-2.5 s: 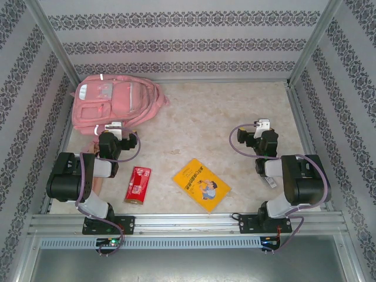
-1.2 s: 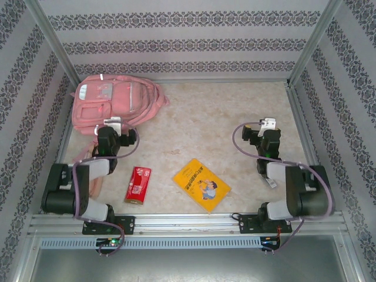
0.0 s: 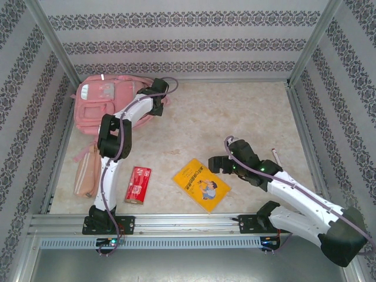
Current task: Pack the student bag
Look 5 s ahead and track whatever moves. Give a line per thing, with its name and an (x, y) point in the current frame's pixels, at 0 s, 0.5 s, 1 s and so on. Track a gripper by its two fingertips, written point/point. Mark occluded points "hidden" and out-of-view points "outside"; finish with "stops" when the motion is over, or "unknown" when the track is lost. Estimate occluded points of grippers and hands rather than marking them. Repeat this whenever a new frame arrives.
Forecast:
pink backpack: (118, 104) (158, 106) (168, 110) (168, 110) (171, 108) (167, 108) (163, 110) (163, 111) (181, 112) stops
robot's left gripper: (150, 111)/(151, 111) (179, 131)/(180, 131) (163, 120)/(175, 137) (151, 143)/(170, 139) (156, 138)/(174, 133) (143, 135)/(162, 132) (137, 143)/(155, 136) (133, 141)/(152, 135) (137, 121)/(155, 116) (145, 121)/(165, 122) (177, 124)/(193, 134)
robot's right gripper: (212, 162)/(230, 161) (233, 139)/(248, 149) (212, 125)/(226, 133) (201, 112)/(208, 114) (206, 111)/(206, 111) (197, 119)/(206, 124) (195, 111)/(204, 115) (198, 114)/(198, 114) (193, 135)/(195, 136) (193, 130)/(200, 135) (232, 139)/(241, 143)

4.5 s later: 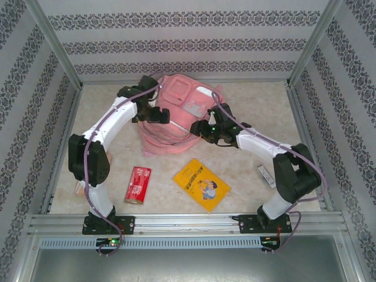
pink backpack: (179, 114) (180, 114) (180, 114) (180, 114) (183, 115) (185, 117) stops
robot's left gripper: (144, 120)/(165, 122) (177, 124)/(193, 135) (178, 124)/(192, 134) (187, 129)/(188, 129) (192, 118)/(192, 118) (192, 118)/(192, 119) (191, 115)/(192, 115) (190, 113)/(191, 113) stops
robot's right gripper: (192, 131)/(199, 135) (232, 139)/(241, 143) (233, 141)/(242, 146) (226, 142)/(234, 145) (213, 135)/(221, 133) (212, 132)/(218, 131) (212, 132)/(217, 131) (211, 134)/(216, 133) (210, 138)/(215, 137) (211, 136)/(217, 135) (209, 137)/(210, 137)

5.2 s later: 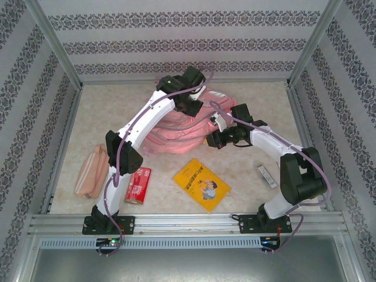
pink backpack: (187, 119) (189, 119) (191, 120) (193, 120) (194, 120) (194, 120) (194, 119) stops
robot's left gripper: (192, 111)/(192, 111) (195, 112)/(195, 112) (198, 111)/(198, 111) (199, 111)/(200, 111) (200, 112)/(201, 112) (202, 111)/(202, 111) (187, 122)/(197, 124) (183, 159)/(193, 158) (190, 155)/(197, 155) (191, 150)/(193, 150) (189, 149)/(189, 149)
robot's right gripper: (205, 142)/(205, 142) (183, 154)/(185, 153) (183, 161)/(188, 159) (204, 145)/(211, 149) (202, 138)/(208, 144) (202, 136)/(204, 138) (201, 139)/(201, 139) (199, 141)/(199, 141) (197, 141)/(197, 141) (195, 141)/(195, 141) (199, 139)/(199, 139)

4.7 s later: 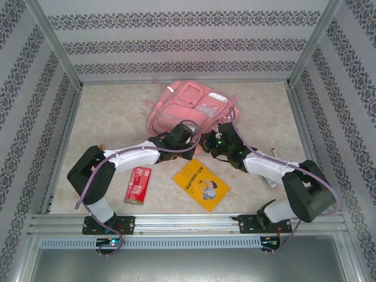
pink backpack: (192, 116) (197, 118) (199, 119) (199, 119) (199, 119) (199, 119) (199, 119) (199, 119) (192, 122) (192, 120) (194, 119)
yellow book: (201, 185) (201, 185) (201, 185) (201, 185) (201, 185) (201, 185) (201, 185) (201, 185) (201, 185) (206, 189) (209, 191)
robot's left gripper: (192, 149)/(192, 149) (186, 149)/(186, 149) (185, 154)/(185, 154) (188, 159)/(188, 159) (183, 152)/(193, 154) (186, 156)/(195, 157) (186, 157)/(190, 157) (189, 158)/(189, 158) (174, 154)/(174, 154) (187, 157)/(187, 157) (203, 155)/(204, 155)
robot's right gripper: (196, 140)/(196, 140) (209, 135)/(209, 135) (217, 131)/(222, 140) (204, 149)/(211, 160) (201, 148)/(209, 159) (200, 147)/(207, 158) (199, 148)/(205, 157) (201, 152)/(202, 154) (206, 151)/(207, 151) (215, 141)/(222, 150) (210, 148)/(216, 160)

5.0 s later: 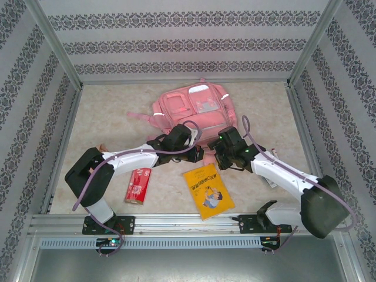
robot's left gripper: (203, 155)/(204, 155) (199, 156)/(199, 156) (175, 148)/(176, 149) (199, 147)/(199, 148) (173, 142)/(173, 142) (153, 133)/(163, 132) (166, 137)/(176, 139) (177, 172)/(187, 174) (185, 191)/(195, 191) (185, 190)/(192, 189) (184, 189)/(191, 188)
robot's right gripper: (210, 148)/(216, 160) (208, 151)/(209, 155) (221, 140)/(225, 151) (213, 144)/(218, 160) (213, 146)/(213, 146) (214, 139)/(220, 152) (225, 131)/(237, 137) (234, 152)/(249, 163) (214, 189)/(232, 195) (209, 189)/(228, 195) (206, 192)/(222, 194)

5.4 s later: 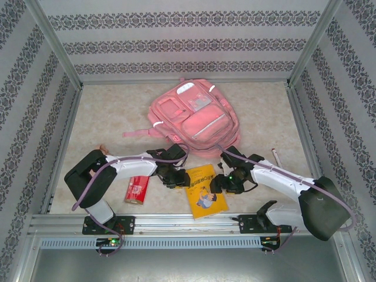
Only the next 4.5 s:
yellow book: (205, 191) (204, 192) (202, 193) (202, 193) (200, 191) (188, 185) (184, 183) (193, 170) (221, 148) (261, 127)
robot's left gripper: (182, 187)/(187, 186) (182, 188)/(185, 187) (183, 187)/(183, 187) (182, 187)/(182, 187) (180, 185)/(181, 185) (170, 180)/(171, 180) (168, 179)/(169, 179) (168, 179)/(170, 178) (168, 146)/(178, 146) (194, 130)/(205, 138)
robot's right gripper: (213, 192)/(225, 193) (210, 196)/(220, 198) (208, 197)/(218, 200) (210, 195)/(218, 199) (207, 191)/(212, 194) (199, 189)/(201, 190) (194, 186)/(197, 187) (187, 183)/(188, 184) (219, 146)/(220, 147) (262, 129)/(264, 130)

